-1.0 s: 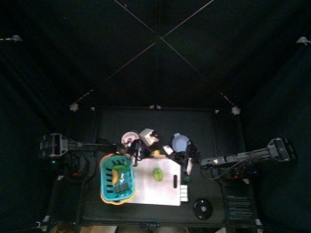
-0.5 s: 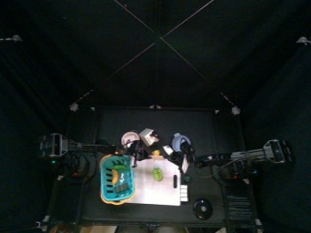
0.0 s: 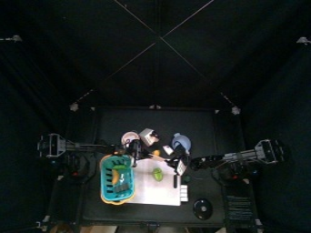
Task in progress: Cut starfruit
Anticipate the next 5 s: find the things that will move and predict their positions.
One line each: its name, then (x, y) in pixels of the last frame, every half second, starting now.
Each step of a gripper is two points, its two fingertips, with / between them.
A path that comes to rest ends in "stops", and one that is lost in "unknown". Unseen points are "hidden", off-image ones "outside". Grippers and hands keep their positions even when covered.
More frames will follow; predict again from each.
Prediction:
wooden toy knife: (158, 159) (158, 159) (159, 163) (160, 167) (160, 168) (160, 169) (160, 169) (160, 170) stops
green starfruit half: (157, 171) (157, 171) (157, 171) (157, 171) (157, 171) (157, 171) (157, 171) (157, 171) (157, 171) (157, 169) (155, 162)
left gripper: (152, 157)/(152, 155) (152, 157)/(152, 155) (152, 162)/(152, 161) (152, 168)/(152, 166) (153, 169)/(153, 167) (153, 170)/(153, 169) (153, 171)/(153, 170) stops
right gripper: (164, 161)/(165, 160) (164, 161)/(165, 160) (164, 164)/(164, 163) (164, 167)/(164, 165) (165, 167)/(165, 166) (164, 168)/(164, 166) stops

